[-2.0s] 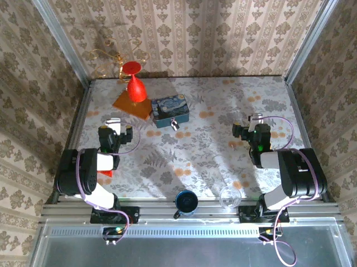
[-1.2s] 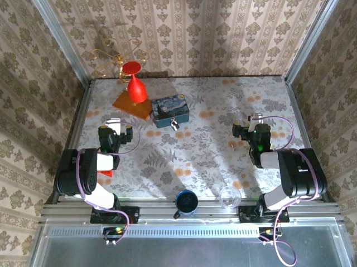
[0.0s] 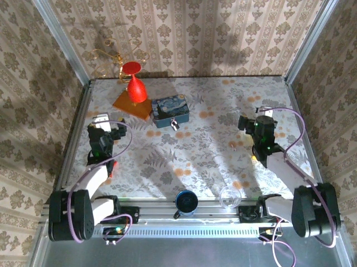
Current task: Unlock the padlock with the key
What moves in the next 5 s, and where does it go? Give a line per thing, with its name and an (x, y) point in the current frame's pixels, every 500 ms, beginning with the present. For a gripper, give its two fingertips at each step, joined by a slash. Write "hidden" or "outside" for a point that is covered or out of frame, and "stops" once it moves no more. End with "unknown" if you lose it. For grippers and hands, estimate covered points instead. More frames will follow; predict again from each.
robot's left gripper: (99, 121)/(119, 118) (117, 126)/(136, 122) (136, 129)/(155, 127) (137, 128)/(156, 127) (137, 128)/(156, 127) (137, 129)/(155, 128) (136, 128)/(155, 125) (138, 124)/(156, 120) (159, 117)/(174, 123) (188, 120)/(195, 130) (197, 118)/(203, 128)
robot's right gripper: (245, 117)/(266, 120) (242, 138)/(257, 141) (234, 143)/(243, 146) (232, 146)/(239, 148) (232, 148)/(236, 149) (234, 149)/(234, 149) (236, 142)/(236, 142) (231, 133)/(231, 133) (213, 122)/(213, 122) (201, 120)/(201, 120) (200, 119)/(200, 119)

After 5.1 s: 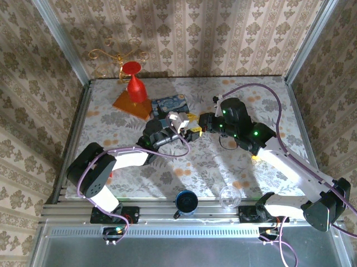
small metal key: hidden hidden hidden hidden hidden hidden hidden (187, 119) (182, 132) (180, 136) (179, 137)
robot's left gripper: (197, 117)/(203, 127) (200, 119)/(201, 123) (200, 123)/(200, 123) (196, 122)/(199, 127) (196, 119)/(201, 129) (197, 119)/(200, 125) (197, 120)/(197, 121) (189, 122)/(189, 122) (179, 135)/(179, 135) (178, 140)/(178, 140) (178, 141)/(178, 141)
robot's right gripper: (199, 119)/(199, 119) (198, 119)/(198, 119) (198, 119)/(198, 119) (197, 120)/(197, 120) (196, 121)/(196, 121) (196, 121)/(196, 121) (196, 121)/(196, 121) (199, 119)/(203, 119) (189, 132)/(194, 127) (183, 139)/(185, 134) (180, 138)/(181, 134)

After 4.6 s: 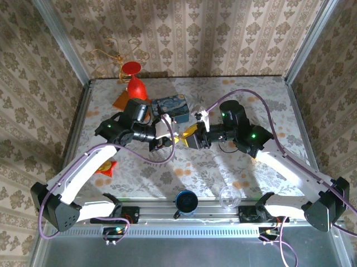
small metal key: (180, 137) (179, 137) (180, 136) (181, 133) (190, 123) (199, 113) (198, 112) (198, 110) (196, 111) (194, 111) (192, 111)
robot's left gripper: (178, 140)/(178, 140) (178, 141)/(178, 142) (178, 141)/(178, 141) (174, 133)/(176, 142) (160, 111)/(174, 127) (157, 108)/(171, 114) (160, 99)/(168, 102) (178, 102)/(181, 105) (189, 106)/(190, 109) (191, 108)/(191, 110) (191, 109)/(191, 109)
robot's right gripper: (182, 139)/(184, 135) (179, 138)/(180, 134) (179, 136)/(179, 136) (183, 133)/(183, 133) (192, 123)/(192, 123) (202, 113)/(202, 113) (201, 111)/(201, 111) (200, 110)/(200, 110) (198, 112)/(198, 112) stops

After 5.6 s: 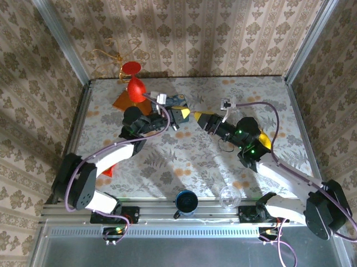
small metal key: (191, 112) (185, 119) (184, 123) (184, 127) (184, 130) (187, 127) (200, 123) (212, 124) (216, 129) stops
robot's left gripper: (189, 110)/(189, 110) (181, 116)/(181, 116) (181, 129)/(181, 129) (182, 127)/(182, 127) (182, 127)/(182, 127) (173, 113)/(178, 125) (153, 112)/(171, 114) (159, 127)/(179, 124) (162, 127)/(181, 124) (167, 125)/(182, 122) (167, 125)/(180, 122)
robot's right gripper: (196, 114)/(198, 113) (199, 121)/(204, 118) (187, 130)/(189, 125) (184, 132)/(186, 129) (185, 131)/(185, 131) (187, 128)/(187, 128) (204, 122)/(204, 122) (215, 129)/(215, 129) (218, 132)/(218, 132) stops

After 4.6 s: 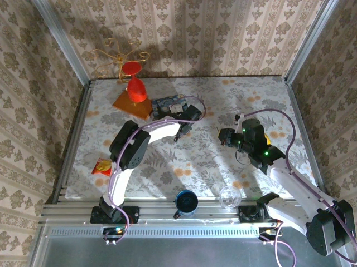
small metal key: (218, 130) (218, 130) (218, 130) (216, 130) (208, 134) (200, 138) (193, 141) (192, 140) (192, 139) stops
blue painted tin box: (170, 111) (170, 111) (170, 111) (170, 111) (172, 114) (174, 116) (175, 119) stops
robot's left gripper: (167, 125)/(182, 122) (167, 125)/(179, 122) (169, 125)/(177, 123) (172, 125)/(176, 124) (176, 130)/(181, 128) (183, 131)/(187, 128) (183, 131)/(187, 128) (184, 131)/(187, 128) (186, 131)/(190, 128) stops
robot's right gripper: (220, 132)/(220, 132) (220, 132)/(220, 132) (219, 131)/(219, 131) (218, 133)/(218, 133) (208, 143)/(208, 143) (200, 149)/(200, 149) (194, 143)/(194, 143) (193, 141)/(193, 141) stops

